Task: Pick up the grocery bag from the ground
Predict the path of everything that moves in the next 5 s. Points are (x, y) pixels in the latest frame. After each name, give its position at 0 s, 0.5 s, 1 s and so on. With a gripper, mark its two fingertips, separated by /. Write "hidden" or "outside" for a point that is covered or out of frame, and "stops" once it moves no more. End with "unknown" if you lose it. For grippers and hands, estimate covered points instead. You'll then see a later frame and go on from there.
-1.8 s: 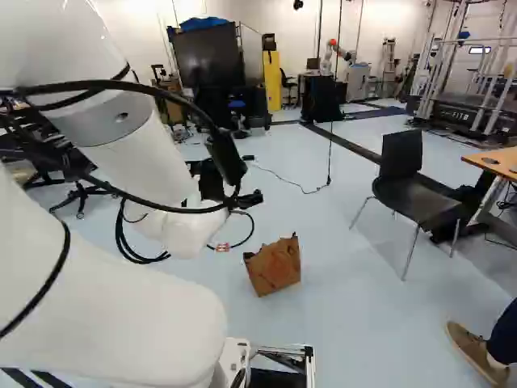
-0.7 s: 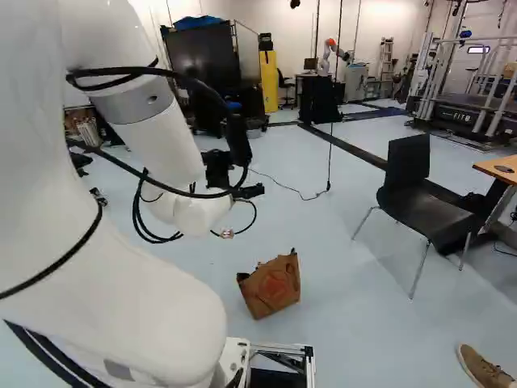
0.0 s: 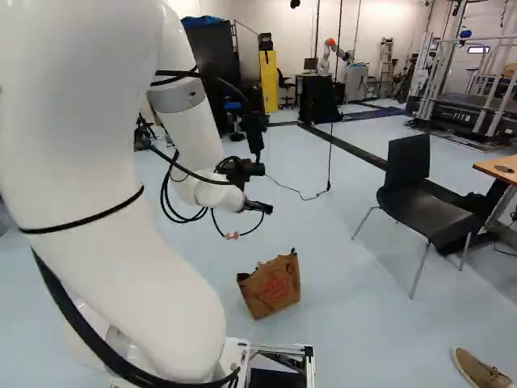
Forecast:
robot's right gripper: (238, 208)/(269, 212) (248, 214)/(278, 219) (257, 215)/(285, 221) (257, 220)/(284, 225) (255, 231)/(281, 237) (257, 237)/(279, 250) (260, 240)/(275, 259) (263, 244)/(272, 266) (263, 249)/(272, 271) (263, 254)/(273, 275) (264, 258)/(273, 280)

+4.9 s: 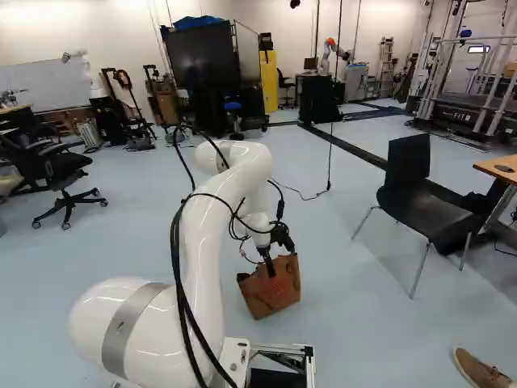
brown paper grocery bag: (271, 285) (271, 285) (271, 285) (270, 285) (268, 281) (265, 280) (264, 280) (263, 279) (262, 279) (260, 281) (258, 284)
robot's right gripper: (264, 257)/(273, 279) (264, 262)/(273, 283) (264, 266)/(273, 287) (267, 273)/(271, 284) (268, 276)/(268, 277) (265, 275)/(265, 276) (264, 275)/(264, 275) (263, 274)/(263, 274) (262, 272)/(262, 273) (260, 274)/(261, 274) (259, 276)/(260, 277)

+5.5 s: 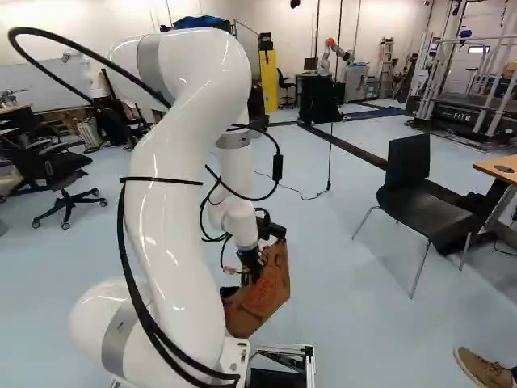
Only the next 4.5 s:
brown paper grocery bag: (255, 289) (255, 293) (256, 290) (257, 287) (257, 270) (258, 254) (258, 230) (257, 216) (256, 211) (254, 207)
robot's right gripper: (257, 282)/(258, 283) (256, 289)/(257, 290) (255, 284)/(256, 285) (255, 281)/(256, 281) (256, 270)/(257, 271) (257, 251)/(257, 252) (253, 226)/(254, 226) (248, 206)/(249, 206) (244, 194)/(244, 194) (242, 190)/(243, 190)

